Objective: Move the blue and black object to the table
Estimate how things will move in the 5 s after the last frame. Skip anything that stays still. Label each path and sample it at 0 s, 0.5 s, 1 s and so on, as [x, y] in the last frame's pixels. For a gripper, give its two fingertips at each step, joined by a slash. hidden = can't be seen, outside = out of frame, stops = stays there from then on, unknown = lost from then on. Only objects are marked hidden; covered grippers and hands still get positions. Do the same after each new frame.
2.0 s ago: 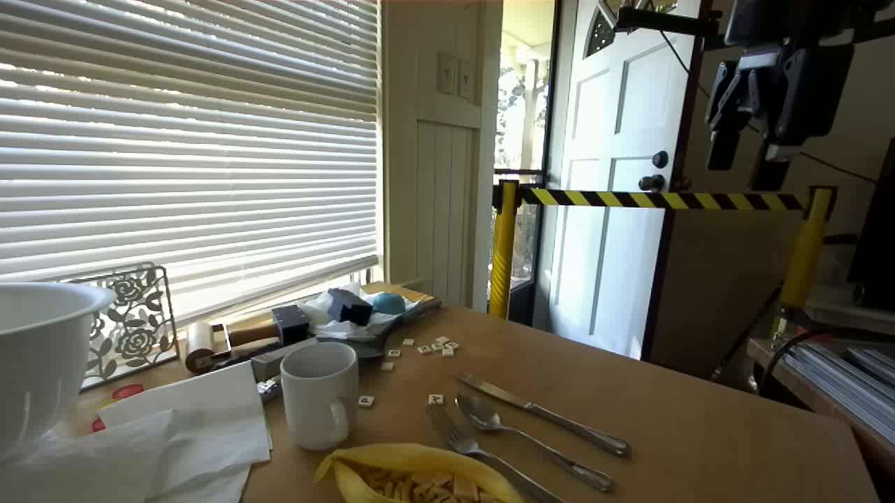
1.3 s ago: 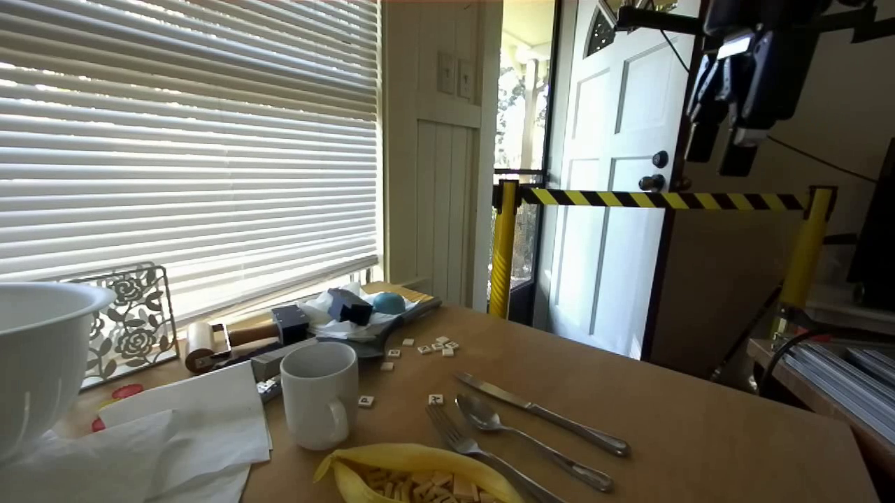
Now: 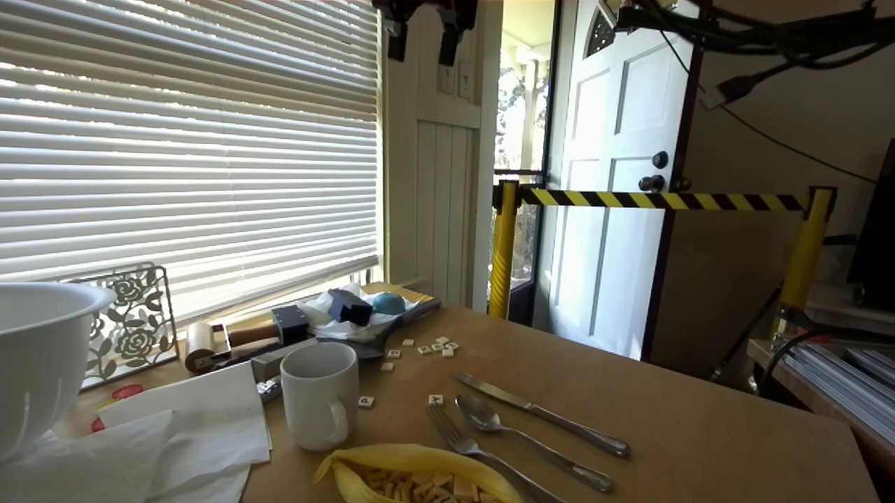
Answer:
gripper: [444, 65]/[397, 60] [457, 88]/[420, 106] [457, 85]/[419, 103] [404, 103]/[360, 117] [386, 159]/[339, 173] [403, 200]/[362, 214] [413, 223]/[376, 243] [411, 233]/[378, 256] [405, 273]/[376, 304] [392, 274]/[363, 306] [396, 276]/[371, 306]

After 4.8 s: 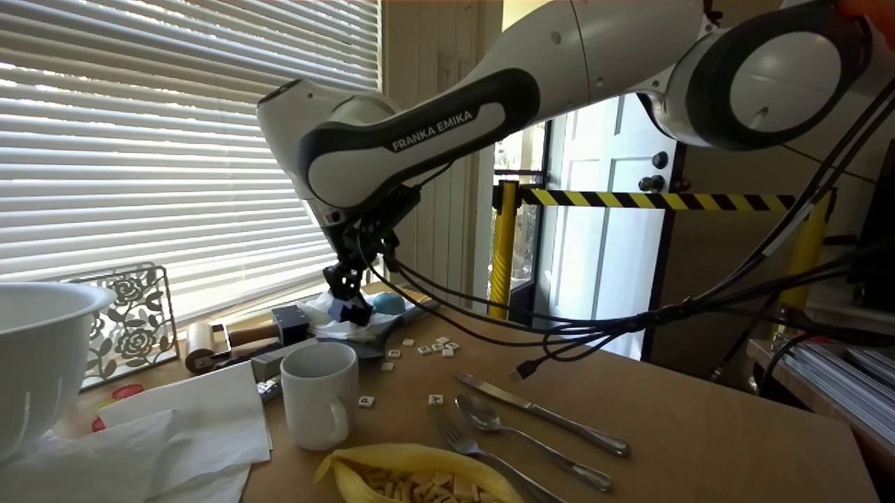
blue measuring cup with black block: [366, 306] [366, 306] [366, 306] [366, 306] [366, 306] [365, 304] [358, 294] [348, 279] [351, 261] [392, 264] [444, 278]
gripper: [394, 271]/[365, 305] [397, 283]/[374, 312] [393, 286]/[370, 316] [386, 280]/[362, 314] [378, 289]/[361, 315] [367, 294]/[363, 302] [367, 283]/[363, 289] [352, 266]/[348, 271] [353, 250]/[348, 254] [388, 242]/[382, 247] [440, 259]/[433, 264]

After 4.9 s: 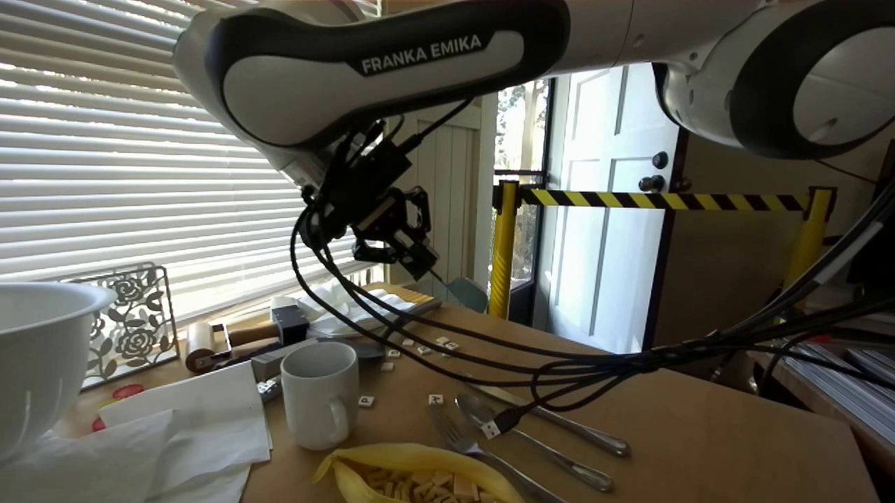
blue measuring cup with black block: [441, 277] [465, 290] [460, 300] [446, 305] [447, 306] [460, 308] [493, 316] [534, 327] [553, 336] [551, 341] [550, 347]
gripper: [433, 257]/[427, 262] [476, 269]/[470, 274] [451, 277]/[445, 281] [440, 277]/[435, 280] [443, 275]/[438, 277] [459, 276]/[455, 277] [495, 284]/[493, 284] [537, 300]/[537, 299] [545, 311]/[545, 308] [541, 317]/[541, 315] [539, 322]/[539, 319]

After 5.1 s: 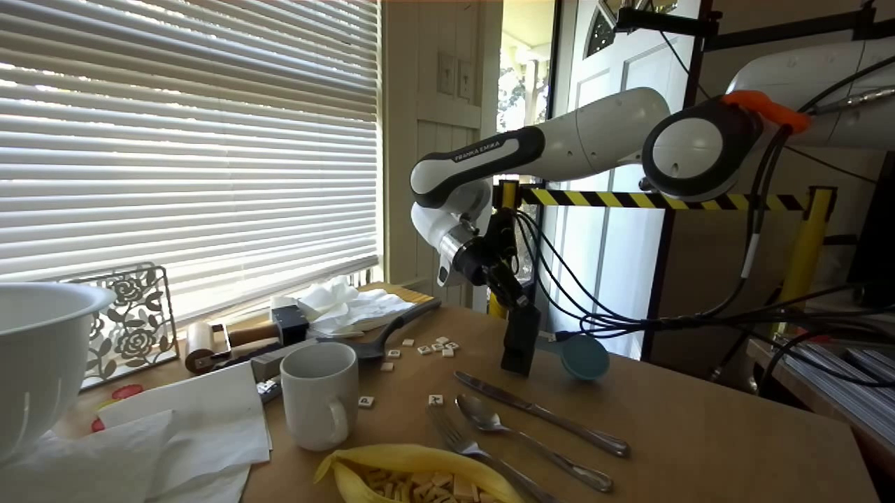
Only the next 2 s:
gripper: [539, 322]/[539, 319] [531, 331]/[529, 326] [512, 327]/[501, 321] [483, 284]/[456, 286] [442, 264]/[406, 270]

